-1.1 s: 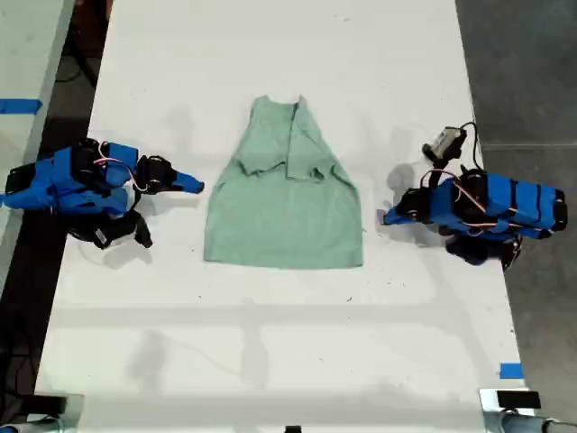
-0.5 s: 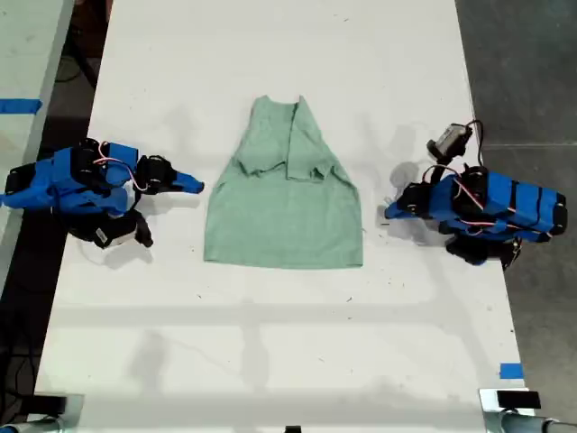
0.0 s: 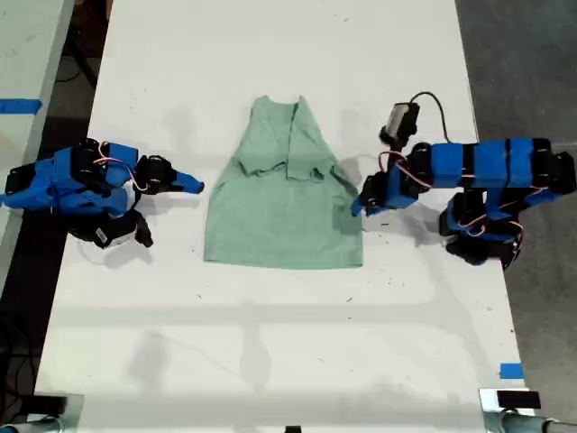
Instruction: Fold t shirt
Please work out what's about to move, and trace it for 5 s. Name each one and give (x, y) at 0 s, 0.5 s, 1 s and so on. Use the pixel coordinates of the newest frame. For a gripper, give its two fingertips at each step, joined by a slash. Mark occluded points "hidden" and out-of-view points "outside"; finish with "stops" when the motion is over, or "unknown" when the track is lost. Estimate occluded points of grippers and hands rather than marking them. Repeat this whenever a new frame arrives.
robot's right gripper: (363, 207)/(371, 209) (362, 221)/(376, 222) (363, 221)/(371, 222) (368, 219)/(371, 220) (328, 200)/(329, 200) (298, 213)/(300, 213) (298, 211)/(309, 209) (363, 197)/(365, 197) (386, 224)/(387, 224) stops

